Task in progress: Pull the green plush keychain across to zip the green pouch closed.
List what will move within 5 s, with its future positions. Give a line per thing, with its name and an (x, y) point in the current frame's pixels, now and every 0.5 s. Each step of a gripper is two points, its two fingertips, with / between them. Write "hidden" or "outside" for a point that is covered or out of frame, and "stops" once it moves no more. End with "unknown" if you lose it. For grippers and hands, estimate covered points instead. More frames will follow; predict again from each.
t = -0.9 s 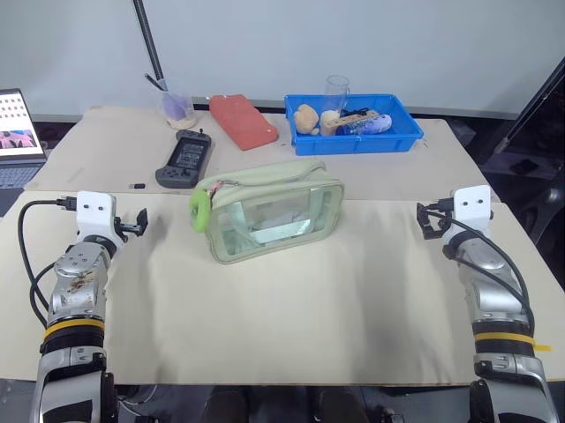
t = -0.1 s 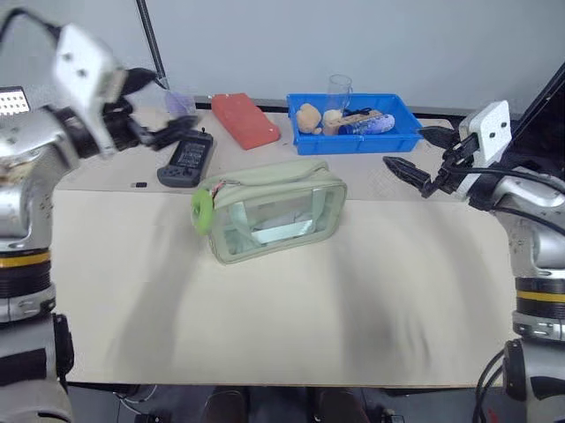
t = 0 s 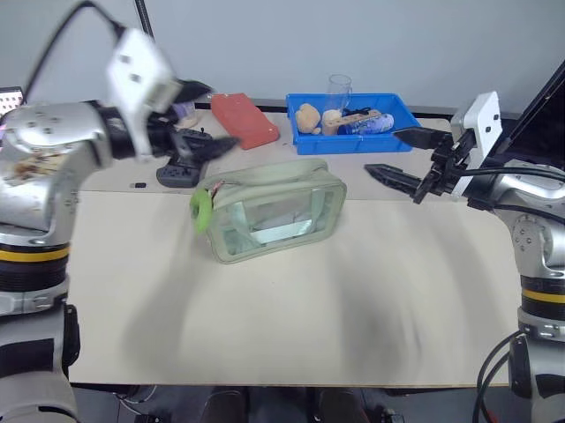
green zippered pouch: (271, 211) (271, 211) (272, 205) (280, 213) (284, 217) stops
green plush keychain: (201, 211) (201, 211) (196, 197) (200, 195) (204, 199) (205, 201) (205, 201) (216, 196) (245, 185) (261, 176) (261, 176)
left gripper: (241, 140)/(213, 89) (273, 190)/(264, 168) (275, 190)/(273, 181) (281, 196)/(281, 190) (305, 221)/(310, 179) (294, 223)/(293, 165) (235, 218)/(219, 176) (221, 215)/(203, 187) (245, 201)/(235, 182) (255, 201)/(249, 175) (235, 213)/(225, 188)
right gripper: (364, 167)/(392, 133) (326, 183)/(352, 137) (325, 192)/(350, 146) (332, 203)/(355, 159) (340, 221)/(360, 180) (347, 218)/(355, 203) (346, 213)/(351, 207) stops

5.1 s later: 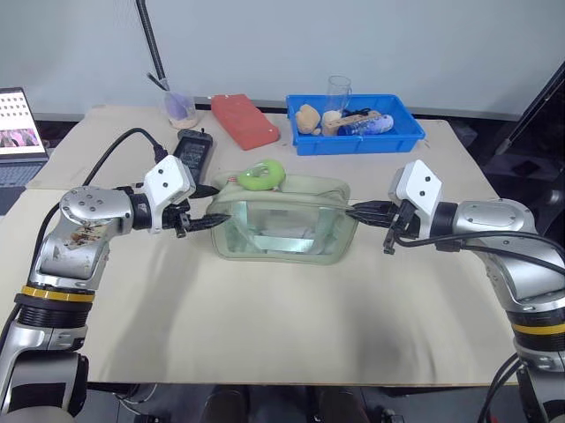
green zippered pouch: (282, 218) (281, 217) (281, 217) (282, 217) (284, 218) (282, 214) (278, 213) (263, 213) (262, 209) (255, 203) (258, 203)
green plush keychain: (261, 175) (259, 175) (260, 174) (264, 173) (269, 172) (275, 163) (272, 162) (233, 171) (241, 161) (351, 139) (341, 180)
left gripper: (231, 216)/(221, 191) (227, 213)/(221, 202) (226, 212)/(222, 206) (227, 212)/(223, 207) (228, 212)/(223, 207) (224, 213)/(220, 208) (218, 214)/(214, 209) (210, 226)/(205, 221) (209, 224)/(204, 219) (199, 214)/(194, 209) (199, 213)/(191, 196)
right gripper: (345, 212)/(350, 206) (349, 194)/(364, 165) (322, 164)/(340, 126) (298, 166)/(309, 145) (274, 168)/(278, 163) (279, 160)/(284, 156) (277, 160)/(282, 155) (228, 162)/(241, 144) (243, 152)/(252, 144) (356, 132)/(362, 128) (359, 165)/(373, 155)

